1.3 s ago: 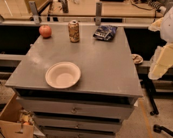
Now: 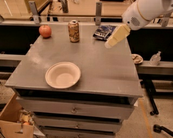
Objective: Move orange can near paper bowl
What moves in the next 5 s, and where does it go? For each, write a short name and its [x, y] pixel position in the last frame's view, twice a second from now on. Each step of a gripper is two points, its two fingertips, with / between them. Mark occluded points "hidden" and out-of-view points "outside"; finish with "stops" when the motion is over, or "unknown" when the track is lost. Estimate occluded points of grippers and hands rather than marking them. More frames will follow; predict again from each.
orange soda can: [74, 31] [74, 31] [74, 31] [74, 31] [74, 31] [74, 31] [74, 31] [74, 31] [75, 31] [76, 29] [79, 30]
robot gripper: [107, 46]/[111, 35] [104, 42]/[108, 33] [93, 37]/[98, 29] [81, 35]/[86, 27] [73, 34]/[78, 26] [69, 34]/[74, 26] [65, 33]/[70, 25] [66, 30]/[70, 25] [68, 29]/[71, 25] [69, 27]/[72, 23] [72, 29]/[75, 24]

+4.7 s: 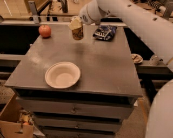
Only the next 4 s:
orange soda can: [77, 28] [79, 33] [80, 42] [78, 46] [77, 50] [77, 52] stops
robot gripper: [69, 27]/[72, 22] [72, 32]/[75, 27] [72, 42]/[75, 35] [70, 46]/[73, 39] [69, 50]/[72, 43] [69, 54]/[72, 45] [68, 57]/[73, 43] [67, 60]/[74, 42] [67, 61]/[74, 41]

